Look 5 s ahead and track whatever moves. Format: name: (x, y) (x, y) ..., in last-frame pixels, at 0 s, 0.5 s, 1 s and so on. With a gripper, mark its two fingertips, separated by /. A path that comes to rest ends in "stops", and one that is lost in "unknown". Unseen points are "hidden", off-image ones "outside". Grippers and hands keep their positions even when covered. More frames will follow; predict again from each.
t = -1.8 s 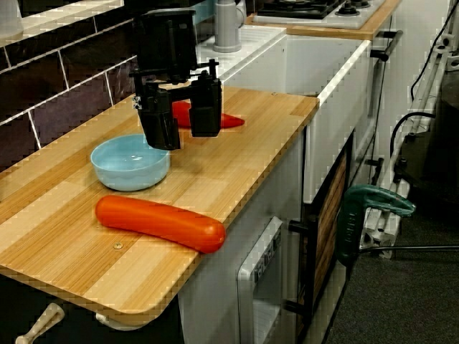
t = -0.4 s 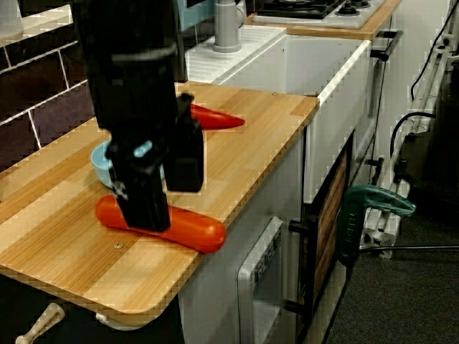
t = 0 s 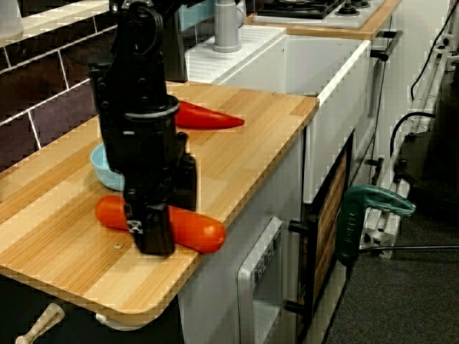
orange toy sausage: (161, 221) (177, 169) (194, 117) (198, 106) (194, 122) (191, 136) (190, 137) stops
black robot gripper: (157, 253)/(181, 218) (172, 196)/(195, 167) (186, 140)/(209, 117) (190, 126)/(212, 106) (187, 141)/(207, 122) (185, 149)/(204, 130) (187, 130)/(210, 111) (190, 110)/(215, 91) (192, 104)/(218, 86) (195, 118)/(217, 101) (197, 132)/(215, 117)

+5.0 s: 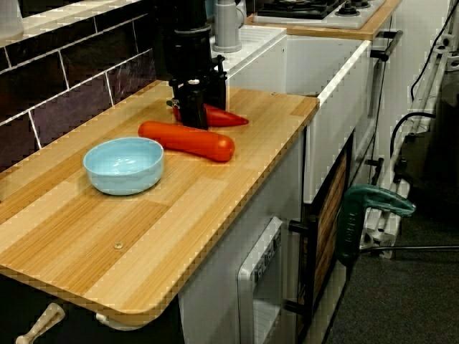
red chili pepper: (206, 115) (195, 111) (185, 106) (167, 110) (145, 120) (126, 131) (119, 146) (115, 150) stops
black robot gripper: (197, 132)/(215, 117) (182, 127)/(207, 114) (166, 122)/(200, 111) (146, 124)/(183, 118) (124, 131)/(162, 130) (104, 140)/(143, 144) (99, 154)/(137, 159) (87, 160)/(134, 166) (73, 161)/(128, 166) (59, 162)/(121, 166) (45, 196)/(103, 194)

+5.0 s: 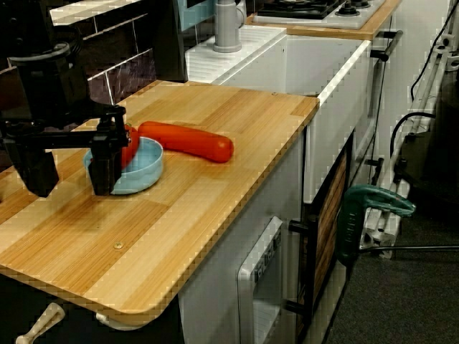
orange toy sausage: (186, 140) (186, 140) (186, 140) (186, 140) (194, 138) (206, 135) (229, 133) (252, 131) (253, 130) (249, 130) (247, 130)
red chili pepper: (116, 153) (116, 153) (119, 150) (124, 145) (143, 133) (164, 119) (181, 106) (199, 92) (203, 90) stops
light blue bowl: (123, 166) (123, 166) (124, 164) (127, 161) (141, 149) (158, 136) (180, 121) (201, 107) (206, 104) stops
black robot gripper: (45, 196)/(103, 194) (47, 206)/(104, 203) (57, 211)/(112, 208) (78, 210)/(132, 207) (104, 196)/(154, 190) (130, 179)/(177, 171) (156, 162)/(201, 156) (181, 145)/(225, 142) (176, 135)/(221, 130) (164, 128)/(209, 120) (160, 118)/(208, 107)

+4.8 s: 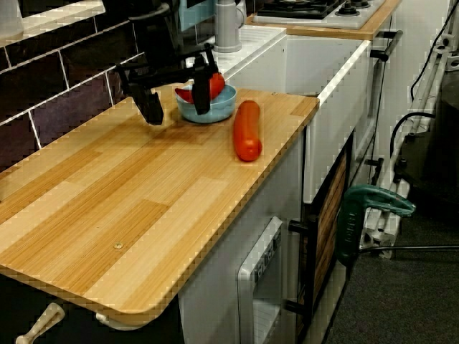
orange toy sausage: (247, 130) (247, 130) (247, 130) (247, 130) (247, 130) (246, 127) (236, 112) (227, 97) (198, 84) (163, 91) (144, 111)
black robot gripper: (156, 124)/(202, 113) (164, 109)/(216, 98) (181, 104)/(235, 94) (210, 112)/(262, 104) (228, 123)/(277, 117) (226, 134)/(273, 127) (217, 124)/(259, 115) (208, 115)/(246, 103) (185, 107)/(215, 91) (159, 117)/(182, 96) (146, 137)/(163, 112)

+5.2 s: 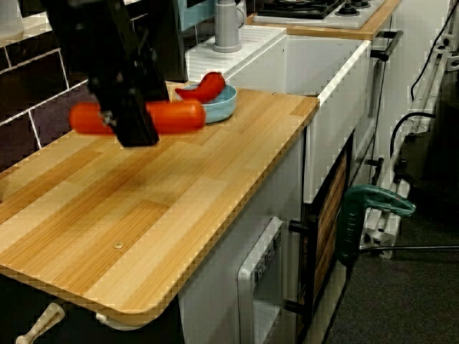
orange toy sausage: (137, 118) (134, 143) (132, 162) (132, 170) (133, 178) stops
black robot gripper: (141, 145)/(155, 118) (137, 170)/(152, 142) (132, 185)/(149, 157) (125, 189)/(146, 158) (119, 192)/(143, 159) (126, 157)/(163, 131) (133, 121)/(183, 103) (151, 108)/(199, 94) (169, 96)/(216, 85) (183, 87)/(229, 80) (186, 98)/(229, 89)

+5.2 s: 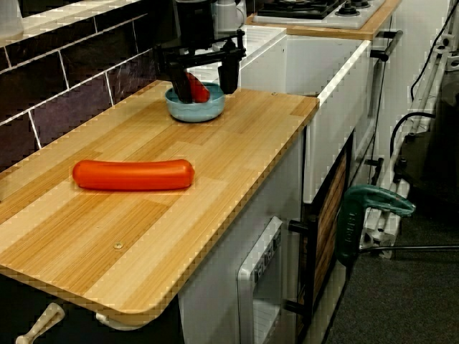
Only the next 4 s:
red chili pepper: (195, 87) (198, 90) (195, 80) (184, 52) (144, 77) (120, 120) (110, 167) (117, 189) (122, 202)
black robot gripper: (186, 102)/(229, 93) (191, 108)/(223, 99) (189, 100)/(215, 92) (177, 73)/(204, 64) (136, 101)/(167, 89) (111, 146)/(143, 130) (101, 191)/(133, 173) (111, 218)/(143, 198) (118, 234)/(149, 213)

